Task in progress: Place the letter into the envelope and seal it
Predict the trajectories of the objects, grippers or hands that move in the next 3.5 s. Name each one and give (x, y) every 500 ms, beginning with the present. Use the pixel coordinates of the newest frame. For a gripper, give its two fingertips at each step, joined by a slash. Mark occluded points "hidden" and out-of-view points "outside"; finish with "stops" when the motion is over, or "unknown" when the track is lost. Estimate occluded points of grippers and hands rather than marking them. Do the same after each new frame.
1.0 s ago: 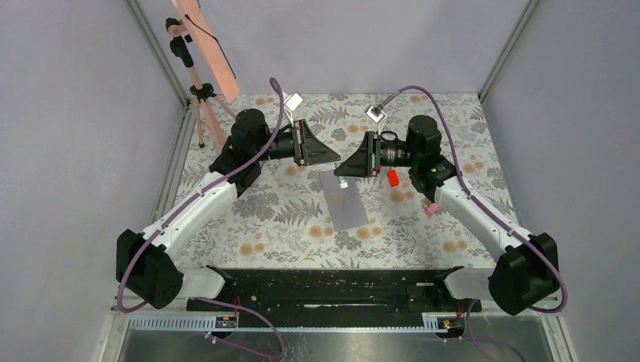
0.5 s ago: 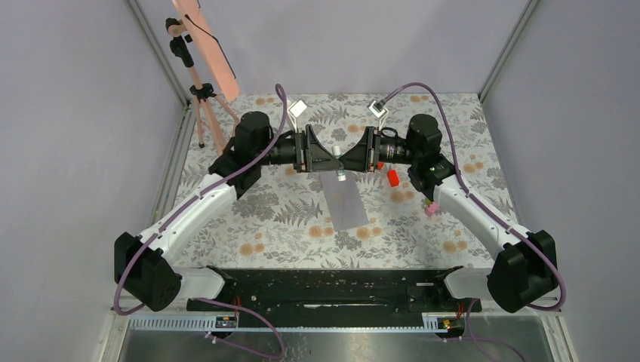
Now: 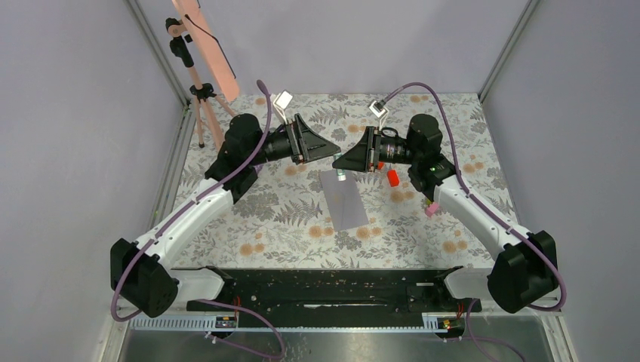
green and white glue stick: (339, 165) (339, 165) (338, 161) (338, 158) (350, 154) (374, 162) (400, 189) (401, 196)
robot's left gripper: (335, 150)/(340, 147) (338, 147)/(340, 146) (340, 148)/(342, 147) (340, 142)/(341, 141) (341, 165)/(351, 159) (335, 162)/(345, 155) (327, 171)/(340, 163) (325, 174)/(339, 165)
robot's right gripper: (333, 164)/(334, 163) (333, 164)/(334, 163) (333, 162)/(333, 162) (331, 155)/(332, 154) (346, 149)/(348, 149) (374, 154)/(377, 156) (397, 188)/(401, 190) (400, 192)/(414, 197)

